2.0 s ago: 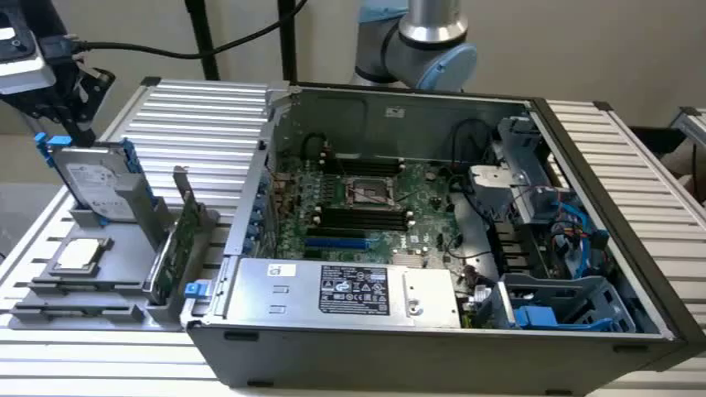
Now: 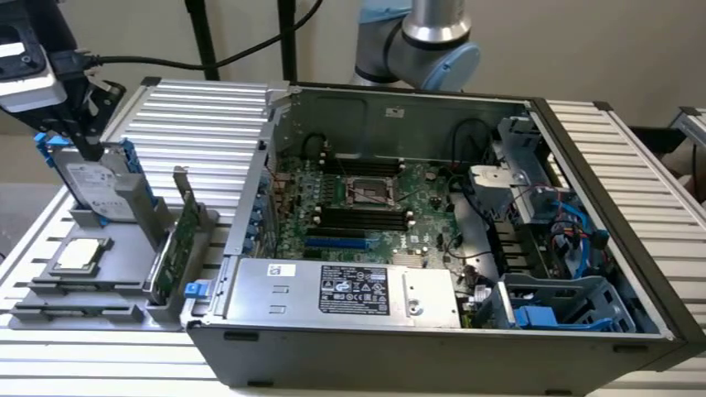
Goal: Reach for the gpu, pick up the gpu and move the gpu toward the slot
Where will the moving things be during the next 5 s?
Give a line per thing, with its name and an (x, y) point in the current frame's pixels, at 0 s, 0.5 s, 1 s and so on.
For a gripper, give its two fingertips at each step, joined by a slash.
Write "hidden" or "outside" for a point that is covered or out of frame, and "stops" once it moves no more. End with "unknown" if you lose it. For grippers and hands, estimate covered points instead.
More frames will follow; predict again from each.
black two-finger gripper: (90, 160)/(98, 159) (104, 167)/(112, 166) (118, 174)/(127, 173) (130, 180)/(139, 179) (133, 182)/(142, 181) (137, 185)/(145, 184) (140, 187)/(148, 186) (139, 187)/(152, 186) (130, 187)/(160, 186) (126, 188)/(165, 187) (125, 193)/(165, 192)

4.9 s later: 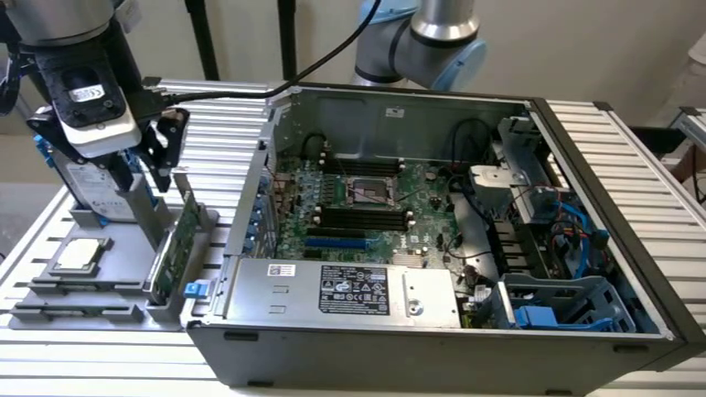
black two-finger gripper: (126, 192)/(165, 191) (124, 197)/(163, 196) (125, 203)/(163, 202) (127, 208)/(164, 207) (131, 217)/(168, 215) (134, 225)/(171, 223) (138, 233)/(174, 231) (142, 239)/(179, 238) (148, 242)/(183, 240) (152, 244)/(186, 242) (155, 246)/(189, 244)

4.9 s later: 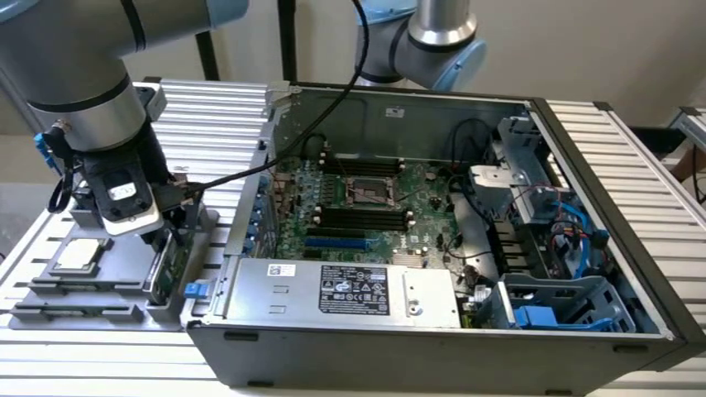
black two-finger gripper: (154, 246)/(189, 244) (155, 247)/(189, 245) (156, 248)/(190, 245) (157, 248)/(190, 246) (158, 249)/(191, 247) (162, 249)/(187, 247) (167, 248)/(183, 247) (171, 248)/(181, 247) (172, 248)/(181, 247) (171, 246)/(180, 245) (168, 241)/(178, 240)

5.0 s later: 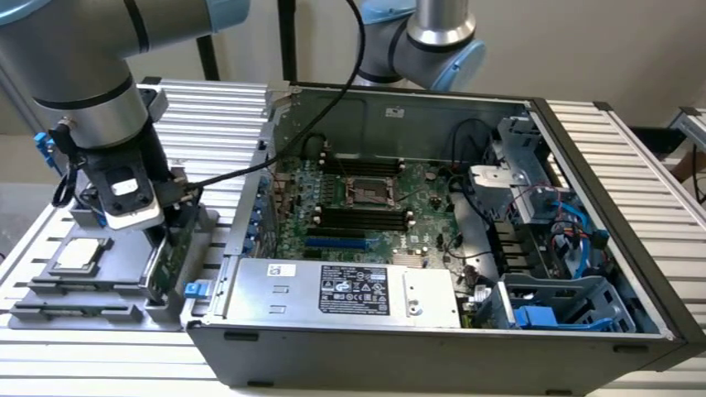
green graphics card: (171, 243) (165, 236) (160, 230) (153, 222) (149, 213) (152, 202) (164, 188) (176, 175) (188, 161) (209, 163) (230, 164)
black two-finger gripper: (168, 241)/(178, 240) (161, 234)/(172, 233) (154, 226)/(166, 224) (147, 216)/(160, 214) (142, 206)/(156, 204) (143, 193)/(158, 191) (154, 177)/(170, 175) (165, 161)/(182, 159) (175, 144)/(194, 143) (199, 142)/(218, 141) (223, 140)/(242, 139)

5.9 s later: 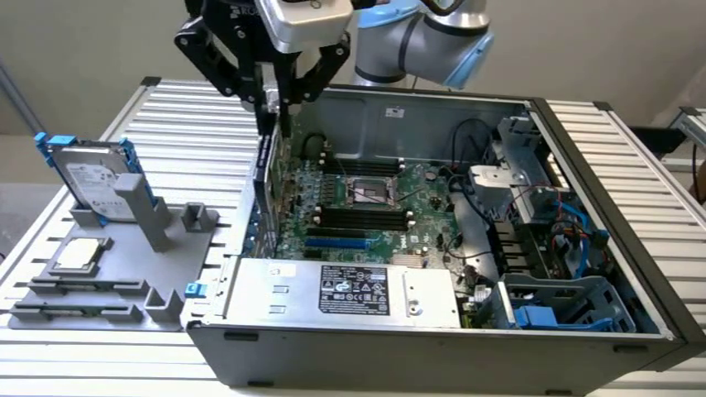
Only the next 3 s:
green graphics card: (269, 168) (295, 163) (320, 159) (345, 157) (370, 159) (384, 158) (393, 158)
black two-finger gripper: (266, 136)/(285, 136) (290, 137)/(309, 137) (314, 138)/(334, 138) (338, 140)/(358, 140) (363, 141)/(383, 142) (377, 140)/(396, 142) (385, 140)/(404, 141)

